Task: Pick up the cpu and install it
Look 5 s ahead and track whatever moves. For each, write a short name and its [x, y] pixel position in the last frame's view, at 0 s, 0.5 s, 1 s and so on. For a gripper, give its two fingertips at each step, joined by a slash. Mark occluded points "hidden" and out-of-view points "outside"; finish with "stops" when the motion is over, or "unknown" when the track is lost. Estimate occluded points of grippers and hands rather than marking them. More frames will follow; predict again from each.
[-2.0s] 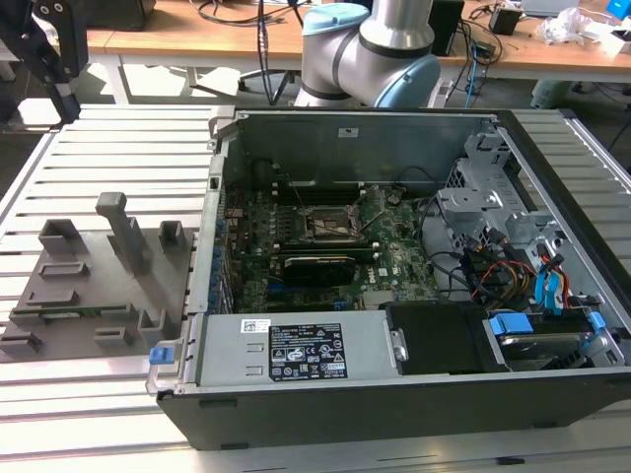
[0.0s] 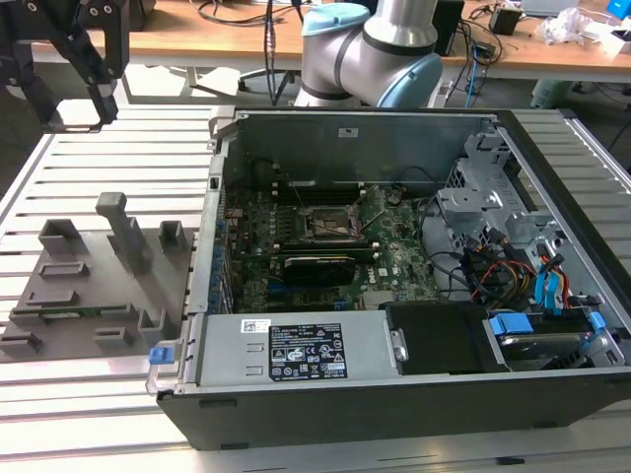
silver CPU chip: [77, 115] [131, 118] [147, 119] [156, 121] [164, 122] [173, 124] [181, 125] [190, 127] [198, 129] [206, 132] [214, 134]
gripper: [112, 121]/[61, 122] [163, 122]/[113, 123] [180, 124]/[131, 125] [188, 126]/[140, 127] [196, 127]/[148, 128] [204, 129]/[156, 130] [212, 131]/[165, 132] [220, 132]/[173, 133] [227, 134]/[181, 135] [235, 137]/[189, 138] [241, 139]/[196, 140]

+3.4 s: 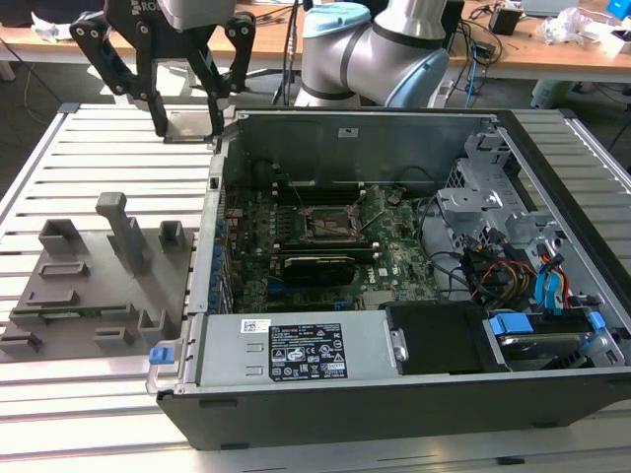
silver CPU chip: [188, 126] [196, 129] [204, 131] [212, 134] [220, 137] [228, 140] [243, 141] [263, 141] [282, 140] [290, 142] [297, 143]
gripper: [218, 132]/[172, 133] [226, 134]/[180, 135] [234, 137]/[188, 138] [240, 138]/[194, 139] [247, 142]/[203, 143] [254, 146]/[210, 147] [265, 147]/[223, 148] [282, 145]/[241, 146] [304, 144]/[264, 145] [314, 144]/[274, 145] [322, 146]/[283, 147]

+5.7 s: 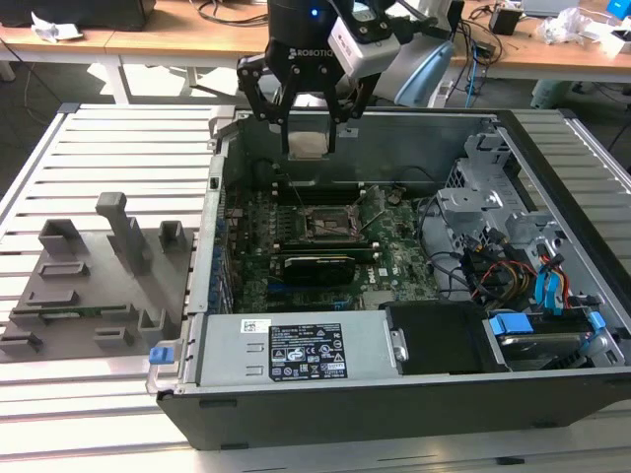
silver CPU chip: [308, 146] [314, 148] [320, 150] [326, 153] [334, 156] [339, 159] [344, 162] [346, 167] [347, 171] [345, 174] [344, 177]
gripper: [329, 150]/[291, 151] [334, 152]/[296, 153] [340, 155]/[302, 155] [345, 157]/[308, 158] [353, 160]/[316, 161] [358, 163]/[322, 164] [362, 166]/[327, 167] [364, 171]/[330, 172] [362, 175]/[329, 176] [359, 179]/[327, 180] [357, 184]/[326, 185]

